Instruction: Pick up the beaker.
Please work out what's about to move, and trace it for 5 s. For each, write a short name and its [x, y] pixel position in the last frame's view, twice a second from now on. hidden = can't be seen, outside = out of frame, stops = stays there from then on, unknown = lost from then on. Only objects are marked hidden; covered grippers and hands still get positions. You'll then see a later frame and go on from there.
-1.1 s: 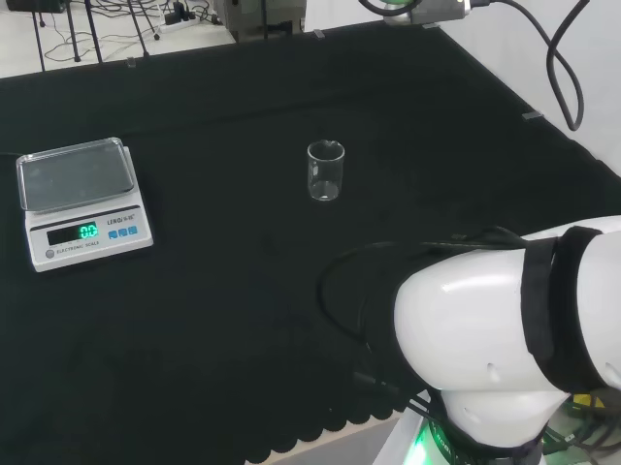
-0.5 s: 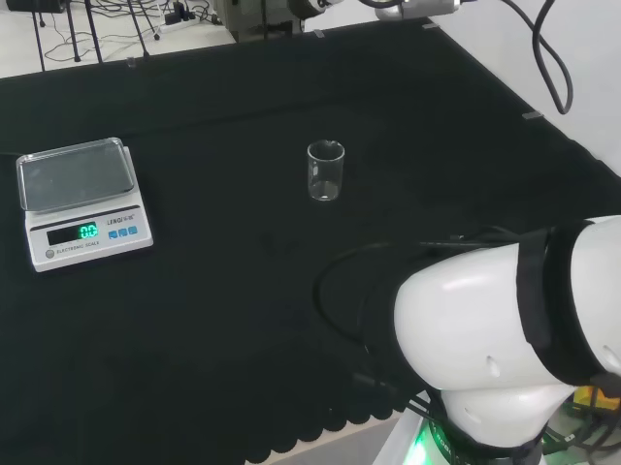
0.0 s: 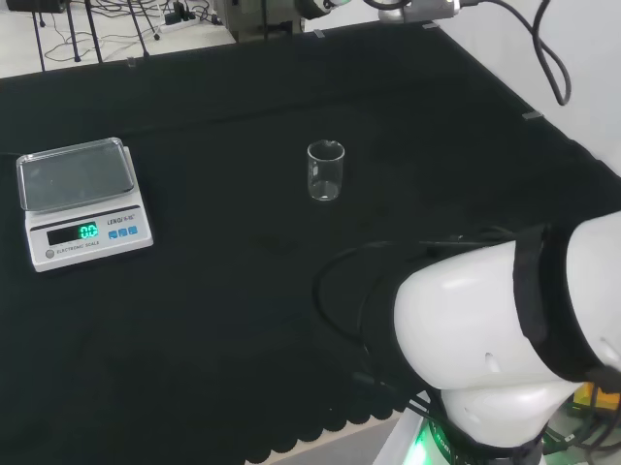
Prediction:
robot's hand: outside [311, 15] [294, 57] [298, 90] [306, 115] [314, 125] [318, 137] [314, 145] [312, 147] [320, 163] [326, 173]

